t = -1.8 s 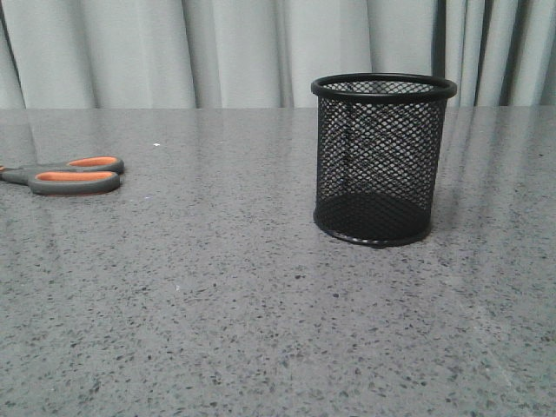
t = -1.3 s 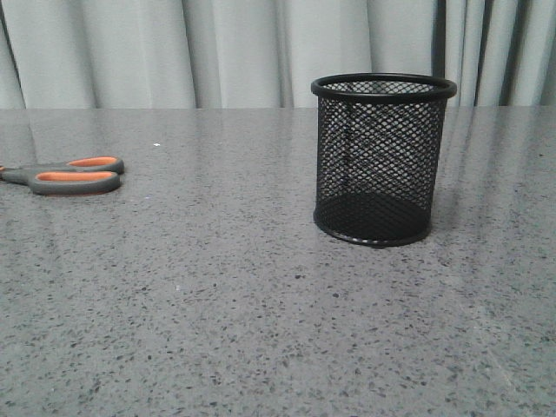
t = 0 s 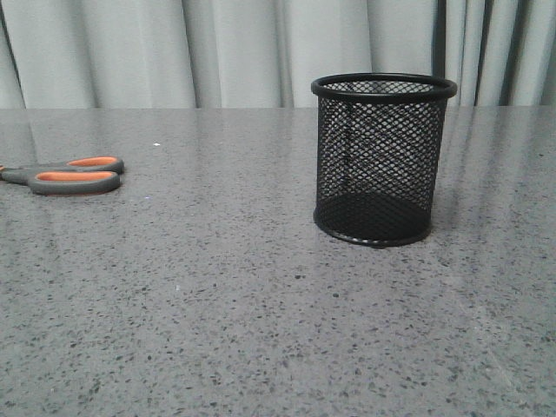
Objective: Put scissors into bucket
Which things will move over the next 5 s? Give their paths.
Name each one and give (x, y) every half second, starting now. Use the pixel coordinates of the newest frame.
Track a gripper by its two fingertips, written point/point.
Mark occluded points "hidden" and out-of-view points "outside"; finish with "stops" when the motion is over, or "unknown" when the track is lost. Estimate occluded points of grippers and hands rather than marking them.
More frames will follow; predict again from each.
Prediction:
robot's left gripper: outside outside outside outside outside outside outside outside (15, 159)/outside (25, 167)/outside (18, 175)/(7, 182)

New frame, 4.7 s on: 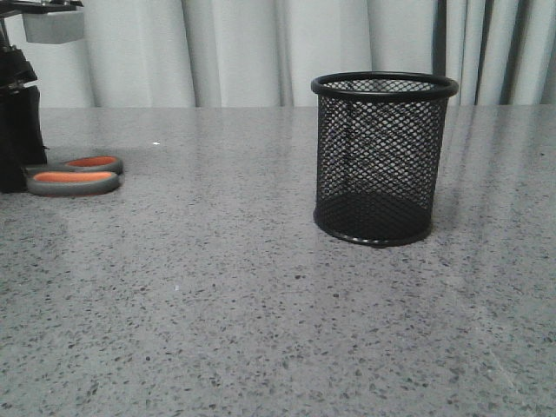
grey and orange scissors: (50, 176) hidden hidden hidden hidden hidden hidden hidden hidden hidden (456, 7)
robot's left gripper: (21, 170)/outside (16, 171)/(6, 179) outside outside outside outside outside outside outside outside outside

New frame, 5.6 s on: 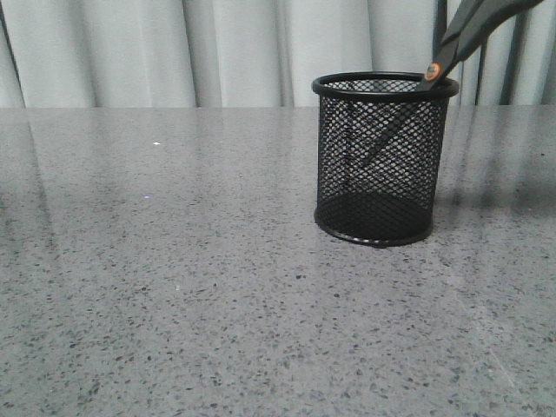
grey and orange scissors: (453, 49) (443, 66) (439, 72) stops

